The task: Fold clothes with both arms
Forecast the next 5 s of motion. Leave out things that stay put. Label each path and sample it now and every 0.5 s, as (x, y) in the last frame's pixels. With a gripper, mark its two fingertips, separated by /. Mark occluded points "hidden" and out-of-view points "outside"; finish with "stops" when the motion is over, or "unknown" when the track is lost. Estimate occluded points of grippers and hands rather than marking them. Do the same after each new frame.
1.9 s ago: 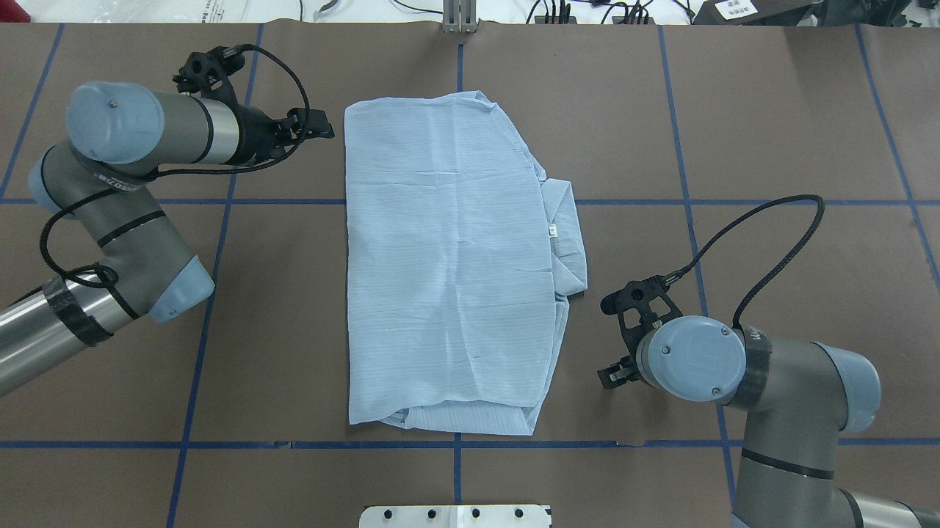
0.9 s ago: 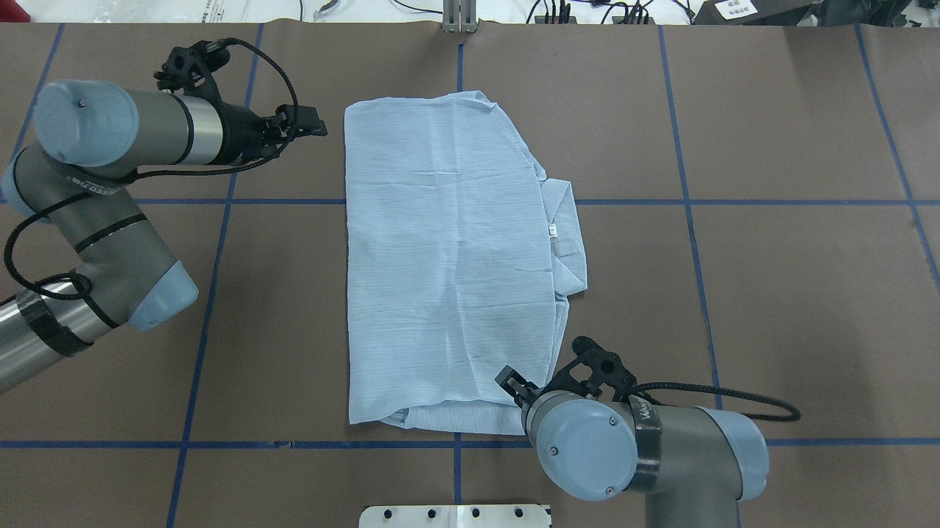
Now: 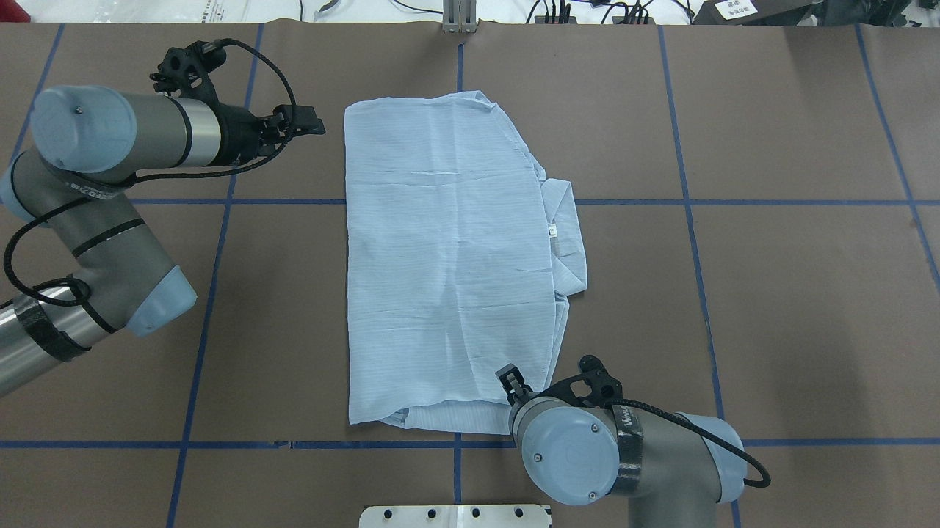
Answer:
robot's left gripper: (277, 147)/(321, 127) (276, 146)/(321, 126) (273, 145)/(317, 126) (271, 146)/(315, 126) (271, 146)/(315, 127) (271, 146)/(316, 126) (293, 208)/(335, 184) (335, 367)/(379, 337) (342, 440)/(387, 408) (344, 447)/(388, 417) (366, 438)/(389, 422)
robot's right gripper: (512, 386)/(540, 435) (509, 385)/(536, 434) (510, 390)/(535, 435) (511, 396)/(530, 429) (514, 406)/(521, 418) (515, 410)/(516, 411) (518, 413)/(518, 414) (522, 428)/(522, 429) stops

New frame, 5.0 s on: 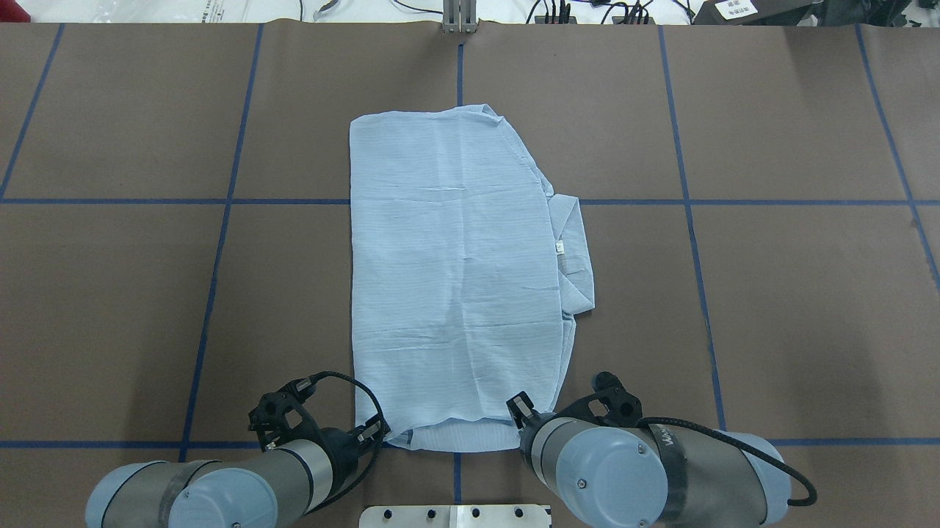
light blue shirt: (460, 280) (461, 280) (463, 286) (463, 281) (460, 259) (458, 237) (456, 225) stops
robot's left gripper: (366, 439)/(389, 422) (383, 429)/(384, 428) (388, 430)/(389, 429) (386, 359)/(386, 358) (377, 258)/(378, 257) (373, 172)/(374, 171) (373, 143)/(373, 143) (363, 134)/(365, 133) (326, 124)/(367, 105) (250, 121)/(300, 114) (90, 115)/(140, 131)
robot's right gripper: (526, 432)/(527, 432) (525, 430)/(526, 430) (543, 433)/(543, 434) (546, 349)/(546, 350) (521, 252)/(522, 253) (501, 168)/(501, 168) (496, 133)/(496, 133) (497, 129)/(502, 136) (527, 103)/(561, 134) (654, 99)/(700, 124) (844, 121)/(897, 128)

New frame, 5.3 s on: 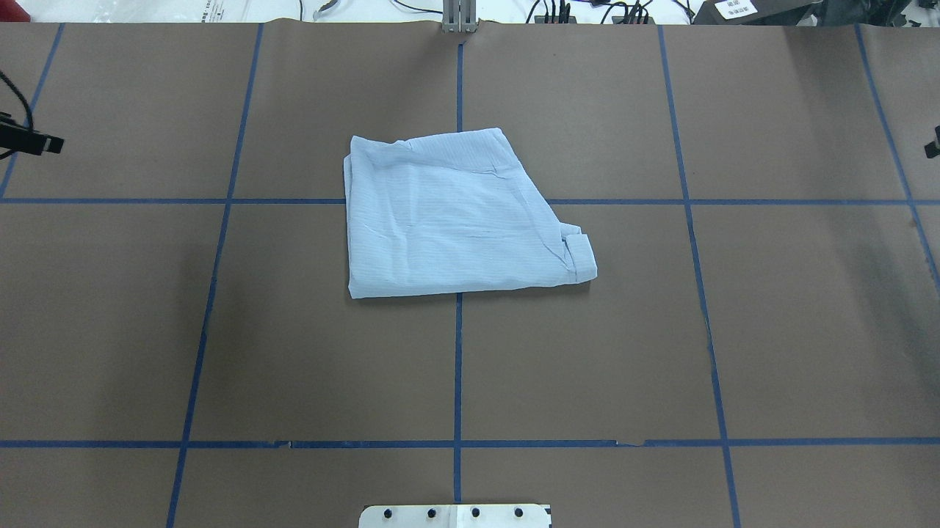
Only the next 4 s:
robot's left gripper: (14, 123)/(62, 145) outside outside outside outside outside outside outside outside
robot's right gripper: (927, 153)/outside outside outside outside outside outside outside stops

